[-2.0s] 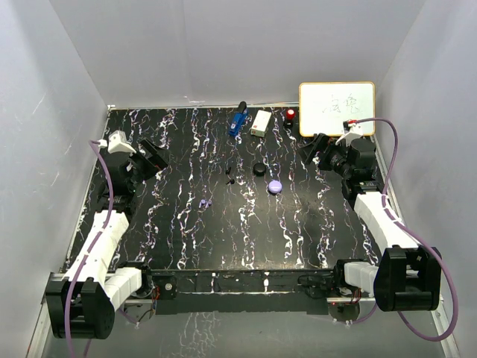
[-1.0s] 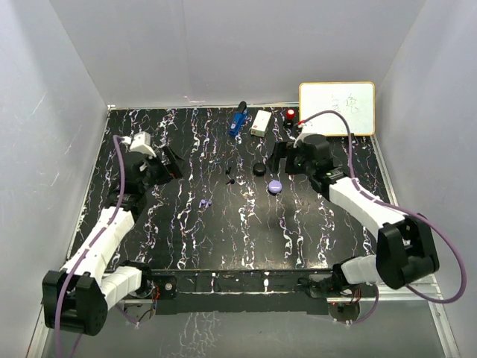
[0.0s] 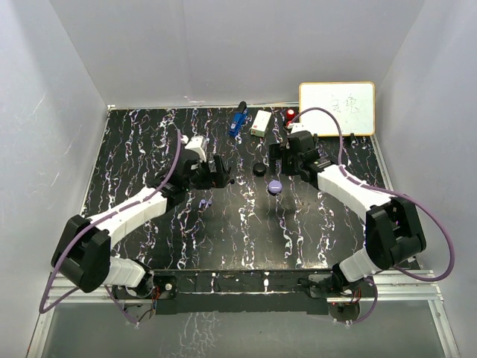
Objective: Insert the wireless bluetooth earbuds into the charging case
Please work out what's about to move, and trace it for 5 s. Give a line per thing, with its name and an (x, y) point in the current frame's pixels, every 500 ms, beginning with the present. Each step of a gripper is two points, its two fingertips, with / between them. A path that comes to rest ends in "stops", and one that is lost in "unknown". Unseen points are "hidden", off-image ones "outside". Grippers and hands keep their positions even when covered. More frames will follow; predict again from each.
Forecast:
robot's left gripper: (205, 177)/(228, 176) (214, 184)/(236, 184) (215, 181)/(238, 181) (211, 181)/(234, 180) (209, 181)/(232, 180) (207, 181)/(230, 180) (205, 182)/(228, 181) stops
robot's right gripper: (270, 168)/(295, 167) (267, 180)/(291, 179) (259, 177)/(281, 176) (250, 173)/(272, 171) (246, 172)/(267, 169) (242, 175)/(262, 171) (242, 174)/(263, 169) (247, 178)/(267, 171) (246, 174)/(262, 167) stops

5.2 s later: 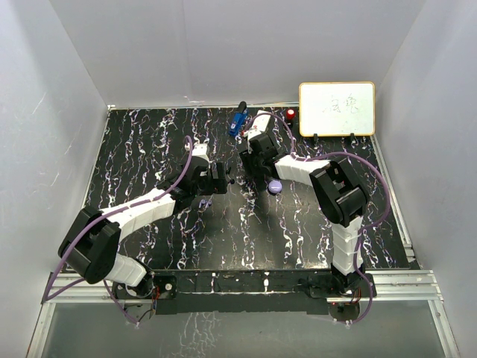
black round charging case: hidden hidden (242, 174) (237, 178) (234, 177) (233, 177) (233, 177) (231, 175) (228, 174) stops
robot's left gripper: (203, 184)/(226, 183) (203, 177)/(224, 176) (214, 171)/(228, 169) (222, 175)/(232, 173) (228, 173)/(236, 172) (230, 173)/(237, 172) (231, 174)/(237, 173) (233, 174)/(236, 173) (229, 175)/(232, 174) (223, 168)/(226, 167) (226, 169)/(228, 167)
robot's right gripper: (248, 172)/(259, 168) (248, 179)/(258, 174) (238, 178)/(246, 172) (234, 180)/(241, 171) (232, 181)/(239, 173) (231, 180)/(238, 171) (231, 180)/(237, 171) (231, 180)/(238, 172) (230, 180)/(243, 165) (238, 167)/(258, 156) (235, 172)/(254, 161)

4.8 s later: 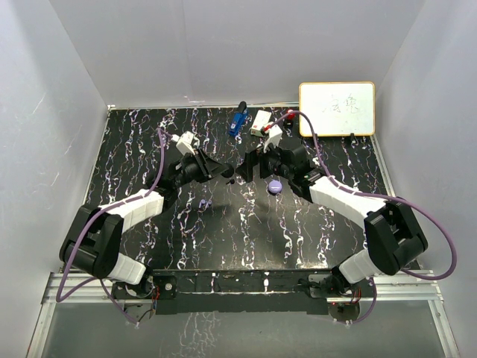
robot's left gripper: (224, 168)/(227, 167) (230, 172)/(232, 171) (232, 171)/(234, 170) (234, 173)/(236, 171) (234, 173)/(236, 171) (234, 172)/(236, 171) (233, 173)/(236, 170) (233, 172)/(236, 170) (233, 171)/(235, 170) (228, 170)/(230, 169) (226, 168)/(228, 167)
robot's right gripper: (236, 170)/(255, 160) (234, 178)/(251, 165) (228, 185)/(244, 171) (228, 181)/(243, 169) (229, 179)/(239, 170) (229, 178)/(238, 171) (229, 178)/(238, 171) (230, 177)/(238, 170) (230, 178)/(238, 170) (229, 176)/(249, 162) (240, 167)/(263, 159)

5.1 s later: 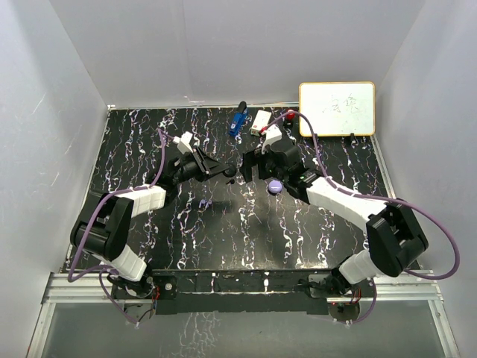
black round charging case: (230, 171) (229, 170) (229, 169) (229, 168) (222, 165) (214, 164) (213, 167) stops
robot's left gripper: (226, 168)/(227, 166) (226, 167)/(228, 165) (227, 166)/(228, 165) (226, 167)/(227, 165) (220, 163)/(220, 161) (209, 163)/(209, 161) (209, 164)/(209, 161) stops
robot's right gripper: (240, 169)/(263, 161) (236, 167)/(259, 159) (234, 172)/(256, 165) (232, 171)/(254, 165) (233, 171)/(255, 165) (230, 175)/(248, 171) (232, 177)/(245, 175) (233, 178)/(244, 176) (230, 177)/(240, 175) stops

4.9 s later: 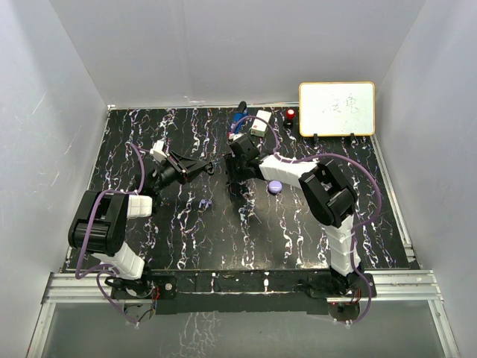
robot's right gripper: (230, 180)/(238, 178) (229, 180)/(238, 178) (225, 179)/(235, 177) (227, 180)/(237, 177) (231, 181)/(241, 178) (232, 183)/(242, 180) (231, 183)/(241, 180) (229, 184)/(238, 181) (231, 184)/(239, 181) (235, 183)/(243, 180) (239, 182)/(248, 179)

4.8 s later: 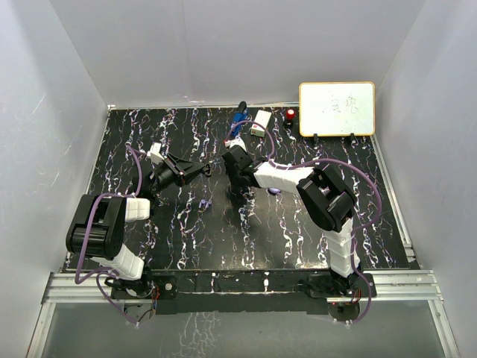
robot's right gripper: (238, 182)/(246, 179) (241, 184)/(250, 181) (234, 182)/(243, 178) (232, 183)/(241, 179) (232, 182)/(240, 178) (233, 181)/(240, 177) (233, 181)/(238, 178) (233, 181)/(237, 179) (233, 179)/(236, 178) (241, 152)/(243, 152) (236, 154)/(238, 154)

